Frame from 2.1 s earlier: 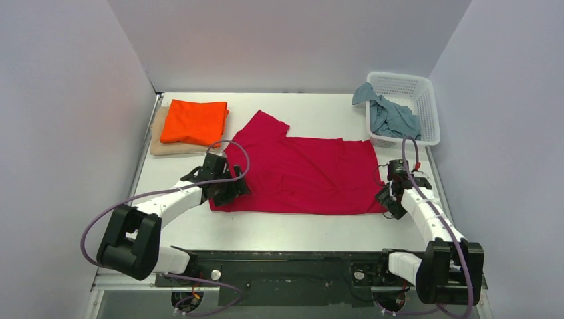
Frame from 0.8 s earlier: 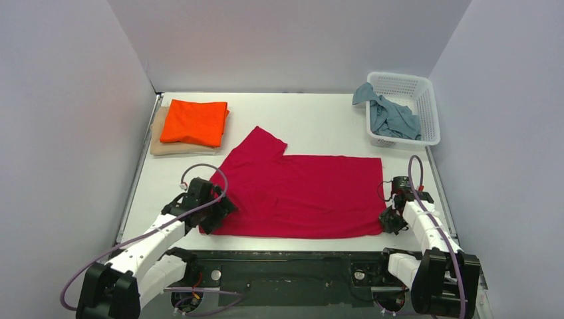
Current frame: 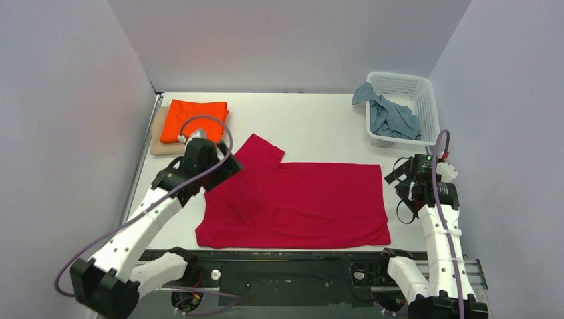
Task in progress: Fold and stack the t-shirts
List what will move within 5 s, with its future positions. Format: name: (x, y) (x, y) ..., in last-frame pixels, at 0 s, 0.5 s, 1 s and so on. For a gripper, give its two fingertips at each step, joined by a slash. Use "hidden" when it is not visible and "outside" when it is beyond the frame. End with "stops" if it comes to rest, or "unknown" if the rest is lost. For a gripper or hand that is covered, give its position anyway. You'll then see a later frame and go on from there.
red t-shirt: (292, 202) (292, 202) (292, 202) (292, 202) (292, 202) (292, 202) (292, 202) (292, 204) (293, 210) (293, 215) (293, 216)
robot's left gripper: (221, 179)/(242, 166) (243, 120)/(264, 117) (247, 130)/(260, 130) (251, 137)/(252, 137) (252, 144)/(252, 144) (252, 147)/(252, 147) (251, 146)/(251, 146) (245, 159)/(245, 159) (242, 184)/(242, 184) (231, 203)/(231, 203) (226, 229)/(234, 226)
robot's right gripper: (390, 181)/(408, 201) (374, 158)/(395, 172) (374, 160)/(395, 174) (374, 160)/(392, 173) (366, 159)/(378, 167) (368, 163)/(374, 167) (373, 169)/(373, 169) (372, 171)/(372, 171) (375, 180)/(375, 180) (377, 187)/(377, 187) (378, 203)/(388, 209)

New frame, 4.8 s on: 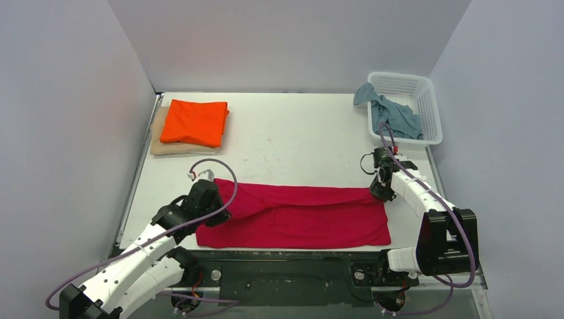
red t-shirt: (293, 216) (293, 217) (293, 217) (293, 217) (294, 209) (301, 186) (297, 177) stops
robot's left gripper: (230, 215)/(230, 215) (226, 233)/(245, 225) (257, 202)/(277, 197) (273, 223)/(294, 226) (234, 204)/(253, 194) (266, 127)/(283, 118) (298, 109)/(308, 100) (305, 100)/(322, 95) (271, 220)/(290, 223) (270, 243)/(282, 242) (278, 245)/(282, 245)
robot's right gripper: (377, 197)/(378, 197) (379, 191)/(401, 206) (350, 186)/(370, 199) (350, 185)/(369, 196) (344, 188)/(364, 198) (329, 206)/(349, 215) (293, 233)/(312, 234) (319, 203)/(341, 209) (328, 224)/(344, 231) (327, 231)/(336, 235) (327, 232)/(332, 234)

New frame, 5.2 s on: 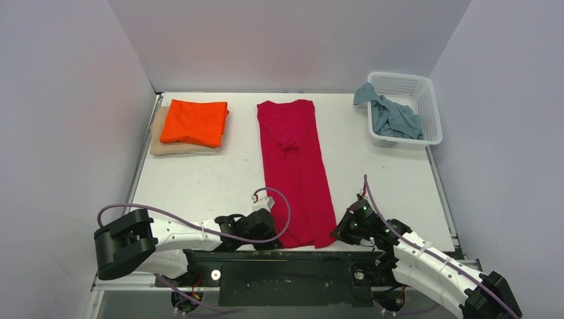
red t-shirt: (296, 174) (296, 178) (295, 165) (294, 156) (293, 154) (293, 153) (293, 153) (293, 156) (293, 174) (286, 199) (285, 189)
robot's left gripper: (281, 245)/(281, 245) (279, 246)/(279, 246) (274, 200)/(274, 200) (271, 170)/(271, 170) (268, 163)/(268, 163) (251, 155)/(269, 148) (257, 200)/(271, 195) (271, 196)/(273, 196) (267, 214)/(267, 214) (257, 237)/(257, 237) (251, 208)/(251, 208)
robot's right gripper: (329, 234)/(329, 235) (325, 242)/(325, 242) (319, 200)/(319, 200) (314, 165)/(314, 165) (312, 154)/(312, 154) (313, 145)/(327, 155) (326, 188)/(335, 194) (324, 189)/(327, 191) (324, 211)/(324, 211) (320, 231)/(320, 231) (321, 190)/(321, 190)

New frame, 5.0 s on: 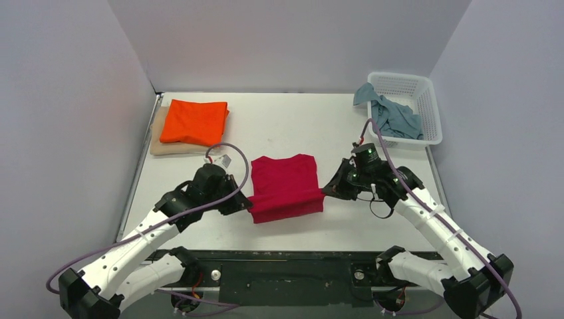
red t-shirt: (285, 189) (286, 185) (285, 183) (285, 180) (285, 179) (285, 179) (285, 178) (285, 178) (285, 175) (262, 158) (229, 134)
robot's left gripper: (251, 204)/(251, 204) (254, 179)/(254, 179) (255, 169)/(255, 169) (247, 166)/(261, 159) (237, 162)/(255, 152) (239, 190)/(257, 181) (235, 191)/(254, 182) (246, 182)/(264, 174) (264, 174)/(265, 174) (242, 141)/(243, 141) (212, 115)/(212, 115)
robot's right gripper: (321, 188)/(321, 188) (321, 168)/(321, 168) (316, 157)/(316, 157) (310, 148)/(315, 151) (311, 145)/(327, 156) (287, 161)/(304, 165) (263, 137)/(279, 142) (307, 154)/(326, 162) (356, 162)/(378, 174) (361, 166)/(384, 176) (362, 170)/(385, 180)

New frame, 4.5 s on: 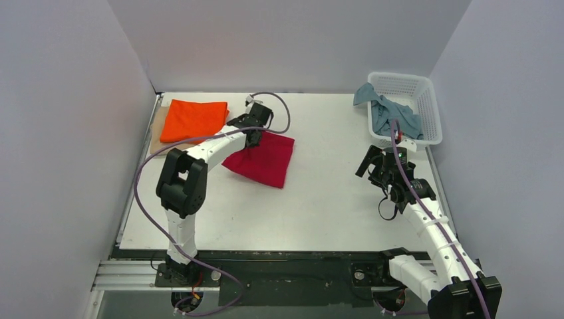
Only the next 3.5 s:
red t-shirt: (262, 158) (229, 134) (218, 117) (214, 111) (209, 113) (199, 117) (193, 119) (193, 118)
robot's left gripper: (243, 141)/(243, 141) (213, 115)/(213, 115) (203, 95)/(203, 95) (203, 85)/(203, 85) (197, 89)/(197, 90) (177, 102)/(177, 102) (160, 112)/(180, 111) (133, 99)/(156, 89)

